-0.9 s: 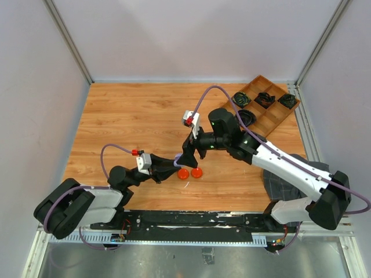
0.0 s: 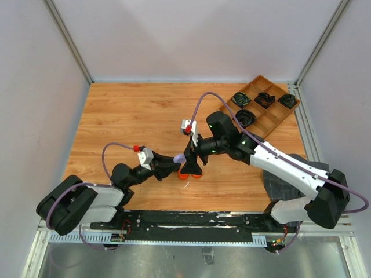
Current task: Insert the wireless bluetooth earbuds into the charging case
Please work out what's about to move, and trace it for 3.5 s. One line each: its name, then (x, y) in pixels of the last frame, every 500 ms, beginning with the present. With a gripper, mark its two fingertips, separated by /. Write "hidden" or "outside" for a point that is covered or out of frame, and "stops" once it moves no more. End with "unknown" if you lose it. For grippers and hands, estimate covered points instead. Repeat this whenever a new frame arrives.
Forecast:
lavender round charging case: (180, 159) (179, 154) (173, 165) (172, 171) (174, 172) stops
robot's left gripper: (179, 159)/(181, 163) (179, 153)/(181, 155) (172, 168)/(175, 168) (167, 181)/(171, 180) (172, 175)/(178, 173) (166, 169)/(179, 164) (136, 152)/(152, 145) (104, 147)/(121, 144)
robot's right gripper: (181, 172)/(183, 155) (196, 164)/(208, 149) (212, 161)/(228, 150) (220, 155)/(238, 147) (221, 154)/(240, 146) (222, 153)/(242, 146) (235, 148)/(258, 145) (264, 144)/(290, 146)

